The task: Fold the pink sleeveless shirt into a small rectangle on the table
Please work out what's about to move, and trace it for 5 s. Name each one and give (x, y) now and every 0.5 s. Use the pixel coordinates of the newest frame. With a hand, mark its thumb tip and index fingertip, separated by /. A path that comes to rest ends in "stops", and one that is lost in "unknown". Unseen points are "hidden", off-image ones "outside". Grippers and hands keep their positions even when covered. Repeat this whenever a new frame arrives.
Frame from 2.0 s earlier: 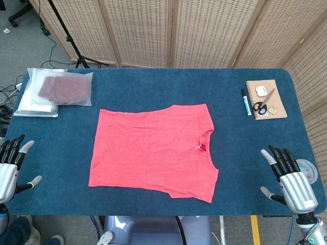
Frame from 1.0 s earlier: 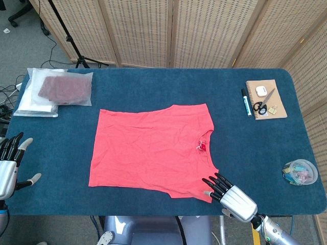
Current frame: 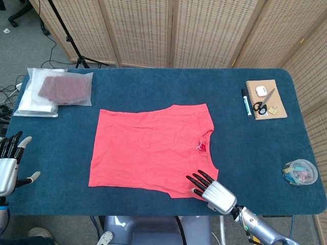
left robot hand: (39, 173)/(31, 137) (40, 171)/(31, 137) (40, 171)/(32, 137) (48, 176)/(43, 145) (67, 187)/(71, 166) (81, 188)/(88, 172) (88, 189)/(94, 175) (90, 186)/(96, 174) (94, 182)/(98, 176) (94, 181)/(97, 178) (91, 184)/(95, 181)
right robot hand: (208, 205)/(192, 190) (206, 198)/(192, 186) (204, 192)/(194, 184) (203, 192)/(195, 185) (202, 192)/(195, 186) (203, 191)/(196, 185) (203, 190)/(197, 184) (204, 190)/(197, 183) (204, 190)/(197, 183) (203, 191)/(196, 184) (199, 198)/(192, 192)

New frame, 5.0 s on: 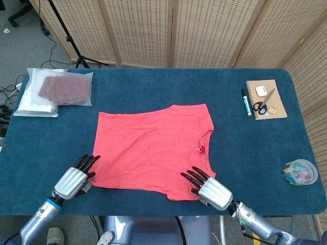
pink sleeveless shirt: (154, 153) (154, 161) (153, 173) (153, 171) (153, 160) (150, 152) (151, 150) (152, 149) stops
left robot hand: (91, 184)/(95, 181) (91, 195)/(95, 192) (90, 206)/(94, 203) (90, 197)/(94, 193) (89, 172)/(92, 167) (87, 155)/(89, 150) (87, 147)/(90, 142) (91, 144)/(93, 138) (94, 142)/(95, 136) (95, 141)/(96, 133) (93, 143)/(93, 121)
right robot hand: (199, 198)/(192, 192) (200, 210)/(192, 205) (203, 222)/(195, 219) (202, 211)/(194, 207) (196, 174)/(191, 169) (197, 149)/(194, 143) (199, 138)/(198, 132) (199, 134)/(197, 128) (199, 132)/(198, 126) (201, 134)/(197, 123) (203, 140)/(196, 114)

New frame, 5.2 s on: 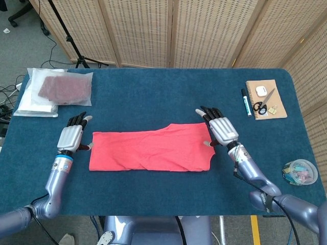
pink sleeveless shirt: (153, 149) (153, 149) (153, 149) (153, 149) (153, 149) (153, 149) (153, 149) (153, 149) (144, 147) (123, 144) (105, 142)
left robot hand: (92, 144)/(92, 117) (88, 145)/(87, 118) (92, 142)/(92, 123) (95, 140)/(96, 128) (97, 141)/(98, 131) (99, 142)/(99, 132) (99, 141)/(99, 135) (97, 139)/(97, 135) (87, 135)/(87, 131) (65, 129)/(65, 125) (49, 126)/(48, 122)
right robot hand: (204, 142)/(196, 110) (228, 163)/(222, 130) (237, 174)/(232, 142) (238, 174)/(232, 142) (237, 174)/(230, 142) (236, 175)/(230, 142) stops

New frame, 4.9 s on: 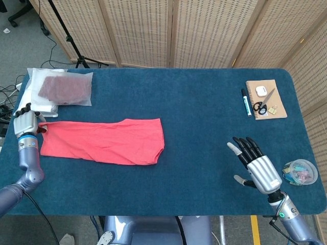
pink sleeveless shirt: (104, 141) (111, 142) (122, 142) (128, 142) (131, 142) (132, 142) stops
left robot hand: (46, 126)/(45, 122) (66, 127)/(66, 120) (97, 128)/(99, 120) (126, 129)/(129, 121) (138, 130)/(141, 123) (146, 132)/(149, 125) (152, 134)/(154, 122) (144, 134)/(147, 107) (120, 133)/(125, 119) (118, 134)/(123, 123) (123, 136)/(128, 126)
right robot hand: (235, 176)/(227, 143) (235, 175)/(229, 143) (236, 175)/(231, 141) (238, 174)/(233, 139) (239, 173)/(235, 138) (239, 172)/(236, 137) (240, 172)/(236, 137) (239, 174)/(235, 138) (236, 176)/(231, 141) stops

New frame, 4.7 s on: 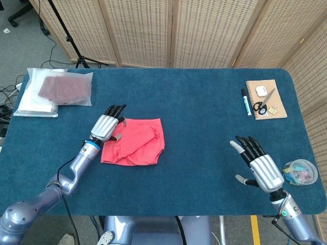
left robot hand: (122, 135)/(126, 125) (124, 136)/(129, 127) (125, 134)/(129, 128) (128, 133)/(131, 130) (138, 140)/(142, 138) (149, 152)/(152, 151) (154, 162)/(158, 161) (151, 156)/(168, 138) (133, 150)/(145, 124) (137, 160)/(149, 135) (137, 159)/(147, 133)

